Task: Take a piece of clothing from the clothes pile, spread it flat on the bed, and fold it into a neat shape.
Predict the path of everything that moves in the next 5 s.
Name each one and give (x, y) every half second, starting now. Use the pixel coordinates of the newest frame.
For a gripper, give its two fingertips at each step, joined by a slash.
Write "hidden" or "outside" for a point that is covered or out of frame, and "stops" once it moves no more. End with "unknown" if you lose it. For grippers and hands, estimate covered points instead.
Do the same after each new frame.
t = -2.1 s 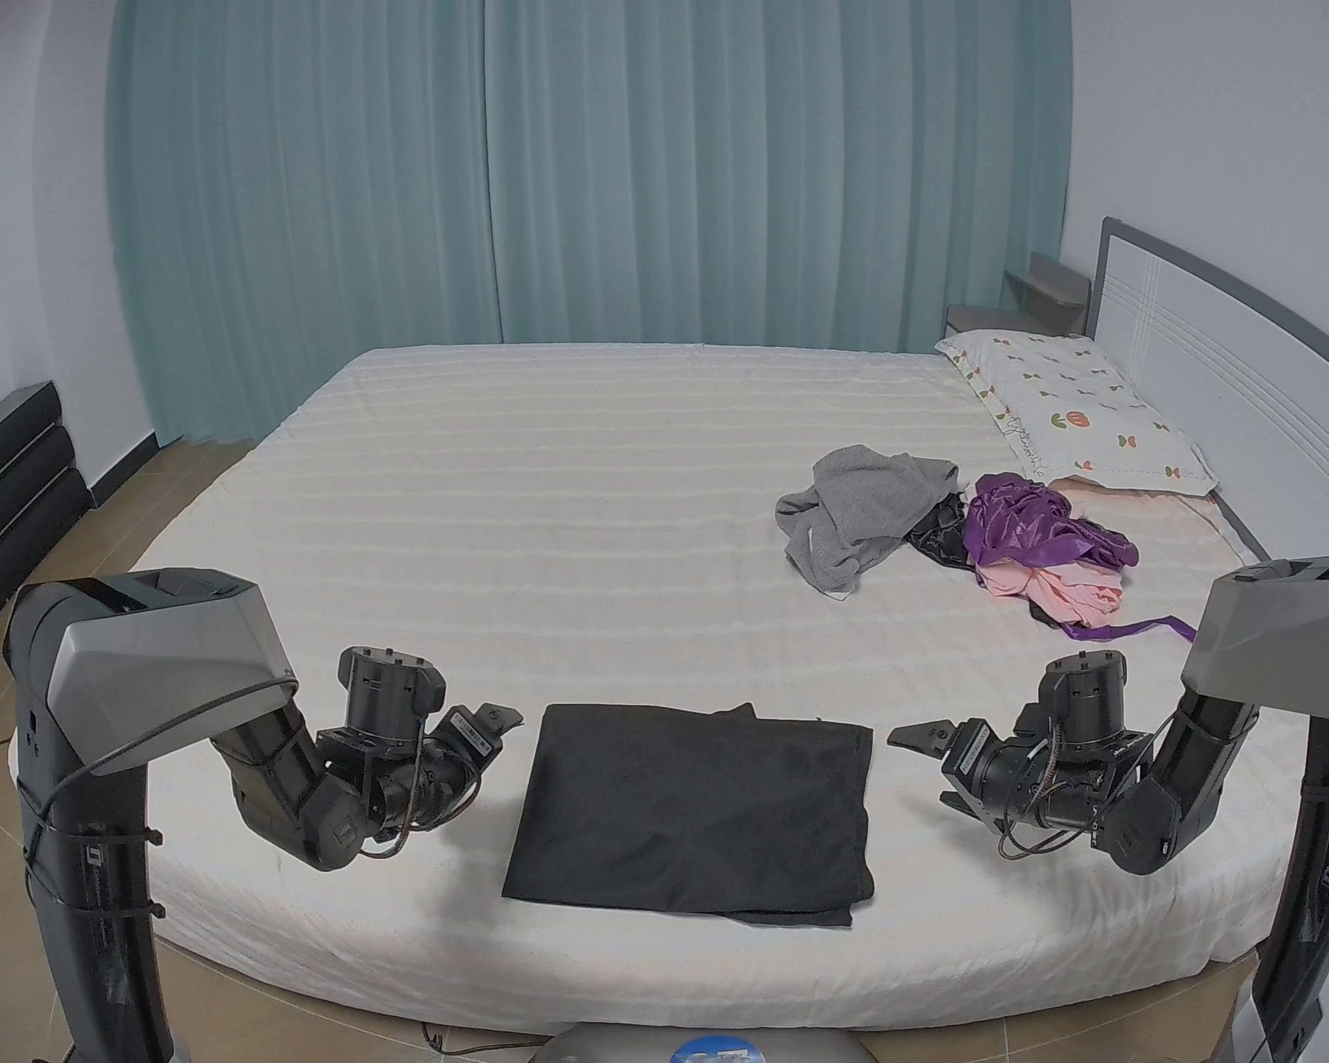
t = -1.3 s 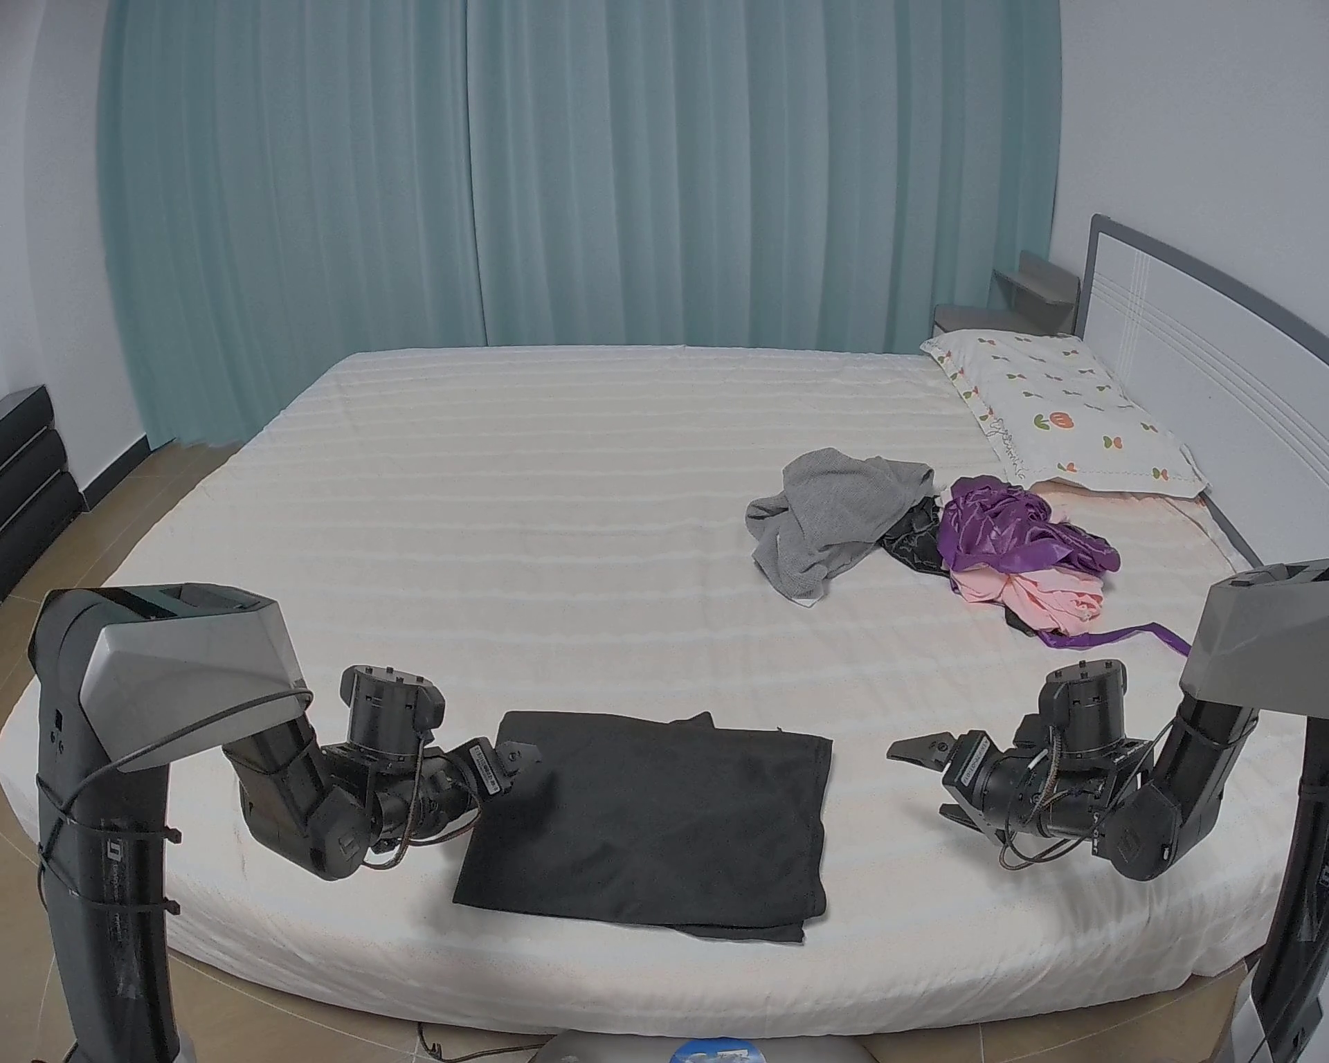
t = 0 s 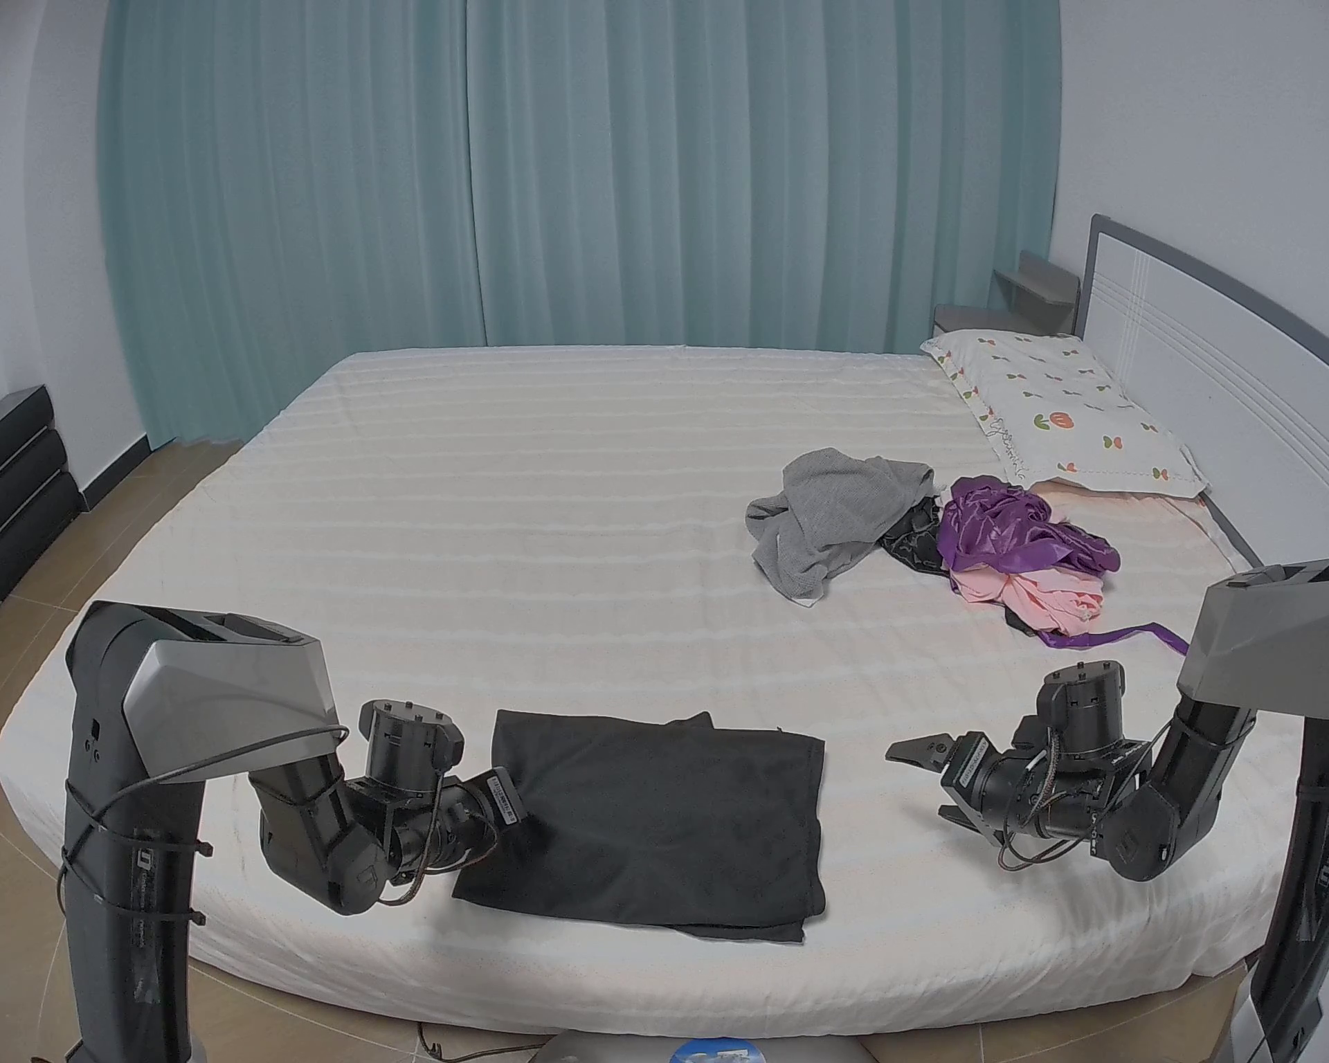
black folded garment: (644, 822) (637, 822) (631, 822) (624, 822) (615, 822) (597, 822) (594, 824) (594, 830) stops
robot's left gripper: (508, 799)/(513, 797) (487, 799)/(491, 796) (477, 800)/(481, 797) (470, 797)/(475, 793) (451, 796)/(456, 793) (432, 799)/(436, 795) (429, 800)/(434, 796) (431, 805)/(435, 802) (400, 824)/(460, 766) (428, 776)/(491, 728) (443, 743)/(447, 740)
robot's right gripper: (892, 754)/(943, 809) (893, 753)/(943, 810) (894, 754)/(944, 811) (893, 758)/(943, 814) (893, 761)/(944, 816) (892, 762)/(942, 818) (883, 763)/(934, 818) (873, 762)/(925, 817) (857, 764)/(911, 818) stops

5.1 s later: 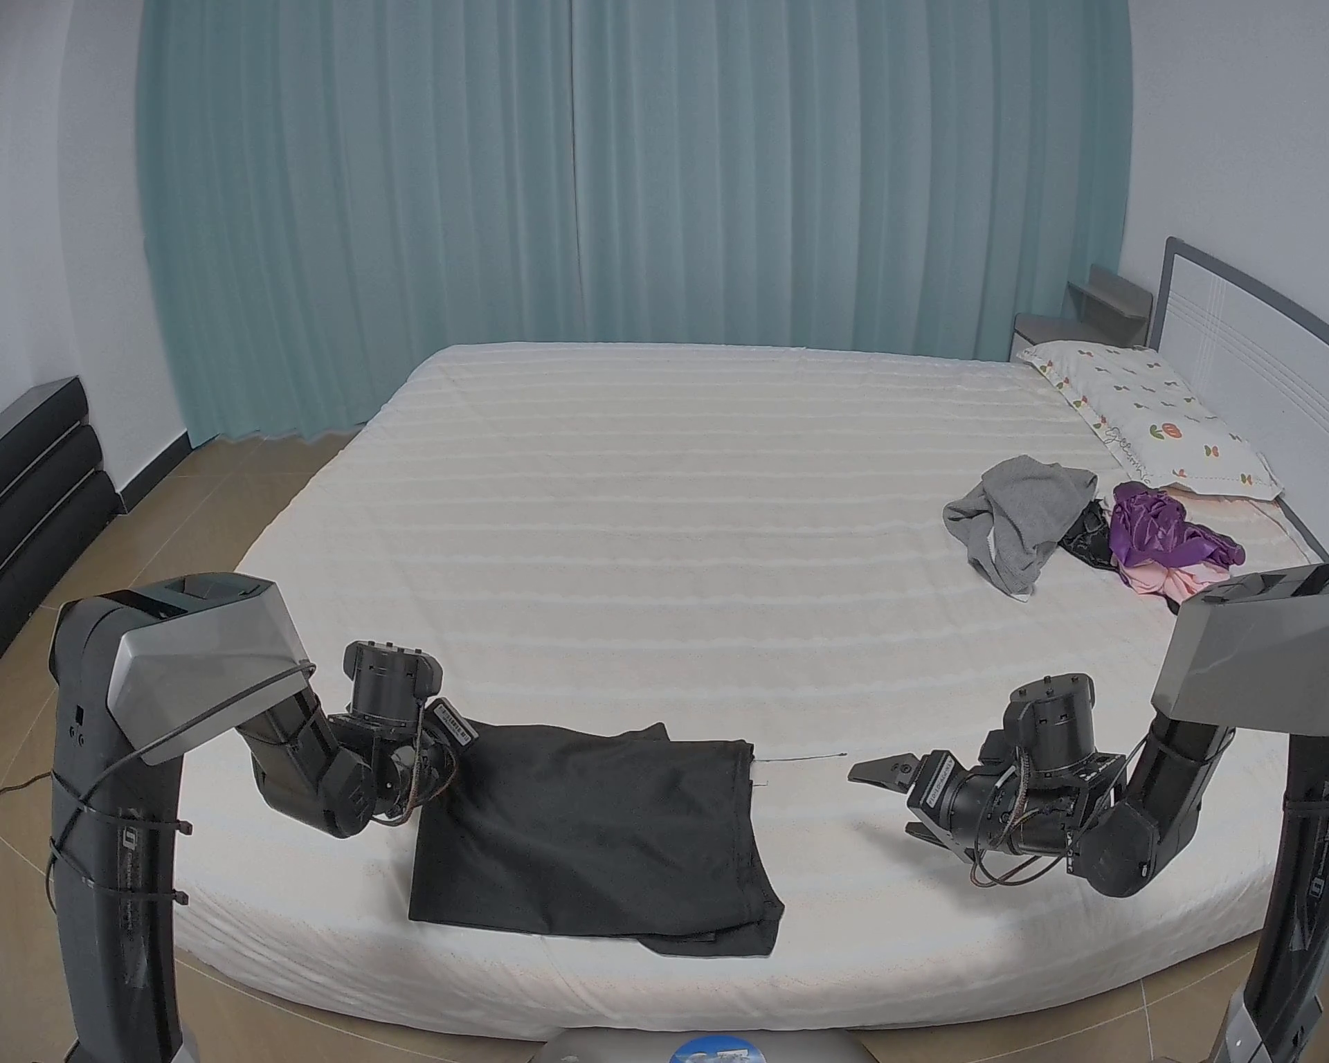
robot's left gripper: (440, 743)/(444, 739) (424, 739)/(428, 736) (403, 757)/(422, 738) (356, 753)/(411, 687) (271, 676)/(327, 599) (145, 632)/(208, 565) (20, 672)/(81, 636) outside/(5, 747) outside/(9, 821) outside/(71, 865) (42, 865)/(138, 919)
robot's right gripper: (855, 774)/(910, 826) (855, 775)/(911, 827) (856, 773)/(911, 826) (882, 741)/(935, 796) (1030, 665)/(1084, 709) (1181, 701)/(1239, 704) (1236, 846)/(1299, 802) (1287, 889)/outside (1328, 839)/outside (1270, 872)/outside (1265, 876)/outside

